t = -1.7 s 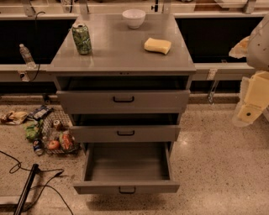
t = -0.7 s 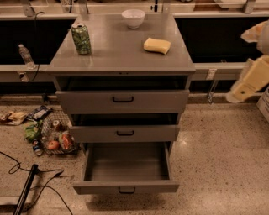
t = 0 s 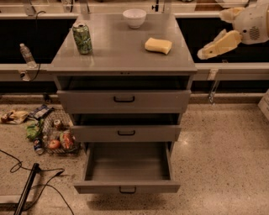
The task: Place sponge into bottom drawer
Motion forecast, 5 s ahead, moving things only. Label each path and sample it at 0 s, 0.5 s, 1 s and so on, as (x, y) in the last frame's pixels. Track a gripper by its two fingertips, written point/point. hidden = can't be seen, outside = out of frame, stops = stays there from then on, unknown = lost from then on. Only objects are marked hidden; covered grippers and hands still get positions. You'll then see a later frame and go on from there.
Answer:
yellow sponge: (158, 46) (158, 46) (158, 46) (158, 46) (158, 46) (158, 46) (158, 46) (158, 46) (158, 46) (158, 41) (160, 34)
robot gripper: (200, 55)/(221, 15) (197, 56)/(219, 19) (189, 52)/(214, 20) (178, 45)/(206, 21) (169, 45)/(197, 23) (161, 46)/(187, 26) (155, 48)/(179, 29) (150, 50)/(171, 32) (152, 48)/(163, 39) (155, 43)/(163, 34) (158, 37)/(164, 27)

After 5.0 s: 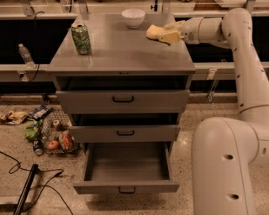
yellow sponge: (160, 34) (164, 40) (163, 43) (159, 48) (150, 58) (143, 84) (137, 114) (136, 115) (131, 124) (126, 136) (126, 142)
robot gripper: (158, 37)/(164, 27) (161, 42)/(167, 32) (160, 46)/(166, 35) (156, 50)/(161, 40) (147, 60)/(153, 49) (140, 86)/(145, 75) (134, 117)/(139, 105) (133, 119)/(138, 106) (128, 128)/(132, 115) (124, 140)/(127, 127) (124, 147)/(127, 134)

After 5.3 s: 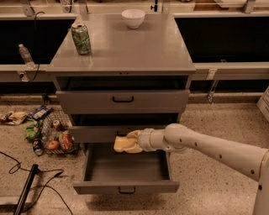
yellow sponge: (126, 144) (125, 153) (127, 166) (129, 168) (130, 169) (131, 170) (131, 169) (132, 167) (134, 168) (135, 170) (137, 173)
robot gripper: (124, 149)/(127, 136) (124, 158)/(127, 145) (125, 172)/(128, 159) (127, 173)/(130, 161) (128, 174)/(131, 163) (129, 175)/(132, 164) (129, 174)/(132, 163) (130, 172)/(134, 159) (135, 170)/(139, 160) (142, 169)/(145, 161) (150, 168)/(151, 163)

